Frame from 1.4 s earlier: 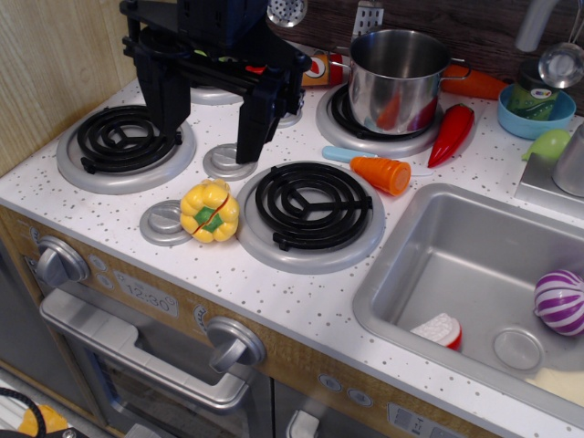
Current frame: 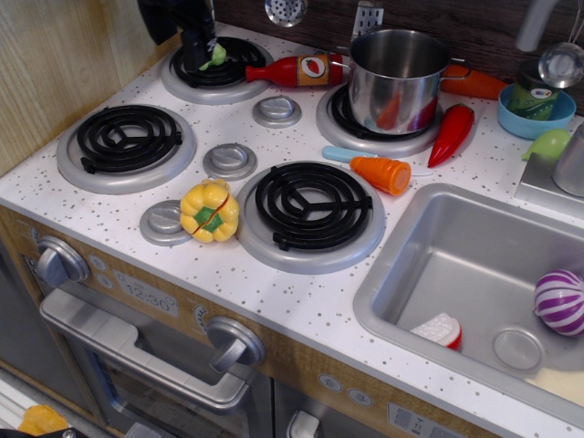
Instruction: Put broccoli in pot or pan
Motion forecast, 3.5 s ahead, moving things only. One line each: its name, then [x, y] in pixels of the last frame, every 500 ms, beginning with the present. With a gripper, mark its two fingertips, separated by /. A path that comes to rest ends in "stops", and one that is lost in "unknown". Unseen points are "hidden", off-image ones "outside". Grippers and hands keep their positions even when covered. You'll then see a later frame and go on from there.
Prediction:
green toy broccoli: [211, 56] [209, 56] [207, 56] [206, 57] [223, 43] [268, 14] [288, 5] [287, 11]
black robot gripper: [160, 43]/[193, 71] [169, 47]/[201, 71] [178, 51]/[208, 71] [187, 56]/[215, 70] [206, 44]/[235, 58] [250, 13]/[287, 30] [270, 4]/[309, 20] [266, 12]/[308, 28]

